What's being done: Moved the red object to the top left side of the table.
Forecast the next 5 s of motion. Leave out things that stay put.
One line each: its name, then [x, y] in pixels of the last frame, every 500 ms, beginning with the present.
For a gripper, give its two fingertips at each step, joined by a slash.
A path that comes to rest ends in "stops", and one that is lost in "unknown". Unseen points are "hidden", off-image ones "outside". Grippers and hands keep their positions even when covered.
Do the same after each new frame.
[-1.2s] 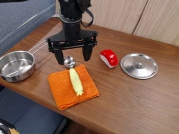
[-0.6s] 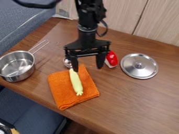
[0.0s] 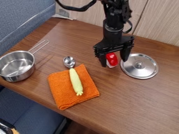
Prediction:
red and white toy sushi: [109, 58] [110, 56] [108, 56] [105, 56] [104, 56] [98, 26] [82, 17] [71, 22] [69, 27] stops
black robot gripper: [104, 67]/[124, 62] [105, 60]/[124, 54] [102, 60]/[119, 55] [98, 63]/[113, 57] [97, 63]/[111, 58] [92, 33]/[104, 27] [77, 25]/[87, 19] [66, 29]/[75, 23] [63, 33]/[74, 27] [61, 34]/[75, 27] [62, 28]/[75, 20]

